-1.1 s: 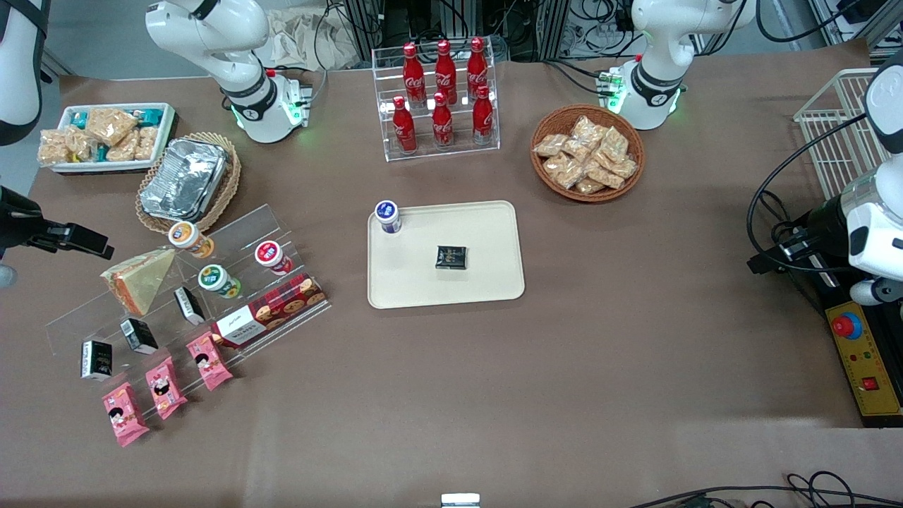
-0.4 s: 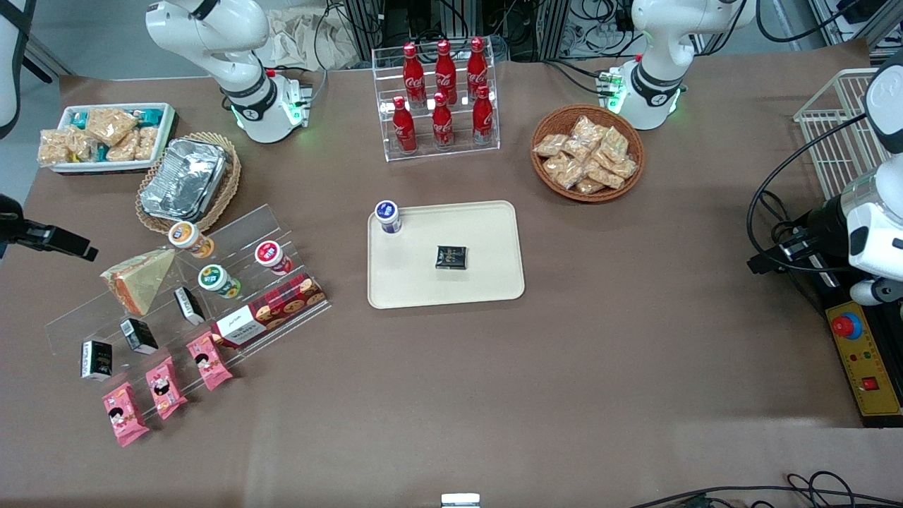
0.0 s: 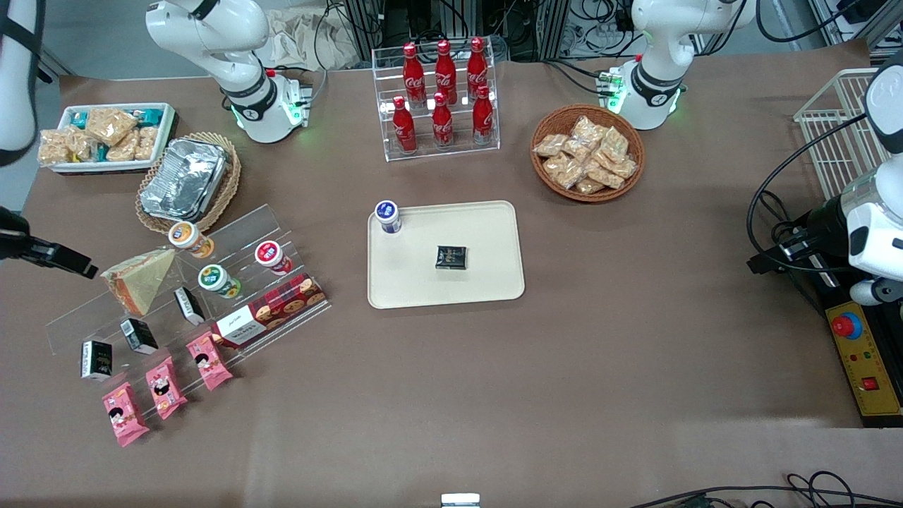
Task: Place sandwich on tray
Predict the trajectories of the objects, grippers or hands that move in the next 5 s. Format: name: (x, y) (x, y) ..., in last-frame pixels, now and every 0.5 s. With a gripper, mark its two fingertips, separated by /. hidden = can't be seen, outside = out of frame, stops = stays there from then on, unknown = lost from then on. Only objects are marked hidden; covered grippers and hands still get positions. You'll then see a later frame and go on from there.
triangular wrapped sandwich: (137, 279) (137, 279) (137, 279) (137, 279) (132, 279) (106, 277) (127, 277) (175, 275) (274, 269) (370, 264) (431, 268)
left gripper: (95, 277)/(97, 270) (116, 276)/(120, 268) (136, 276)/(140, 267) (144, 280)/(148, 269) (139, 283)/(144, 271) (111, 278)/(117, 264) (128, 267)/(135, 253) (173, 258)/(181, 244) (273, 263)/(281, 251) (370, 269)/(378, 257) (428, 276)/(437, 265)

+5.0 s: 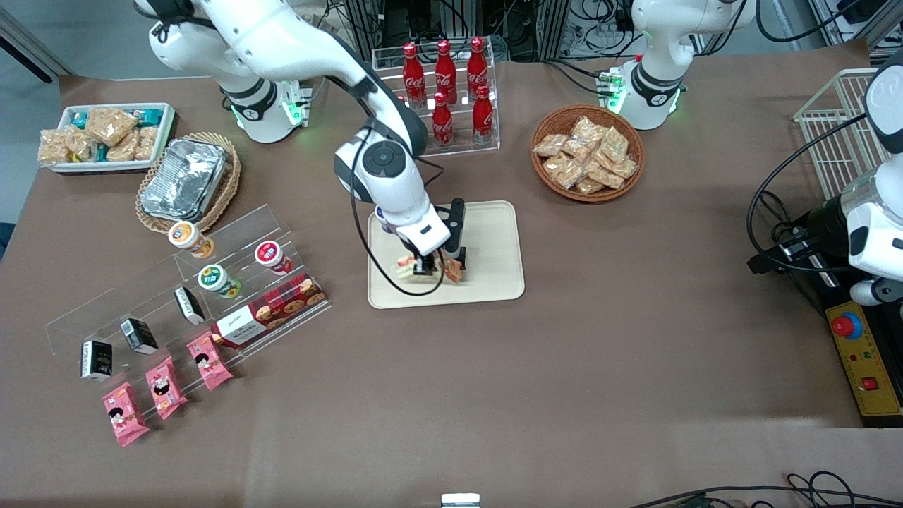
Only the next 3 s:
triangular wrapped sandwich: (430, 267) (439, 284) stops
left gripper: (427, 275)/(436, 264) (437, 291)/(443, 279) (436, 300)/(442, 285) (379, 312)/(389, 300) (262, 301)/(279, 287) (161, 262)/(174, 241) (126, 231)/(121, 212)

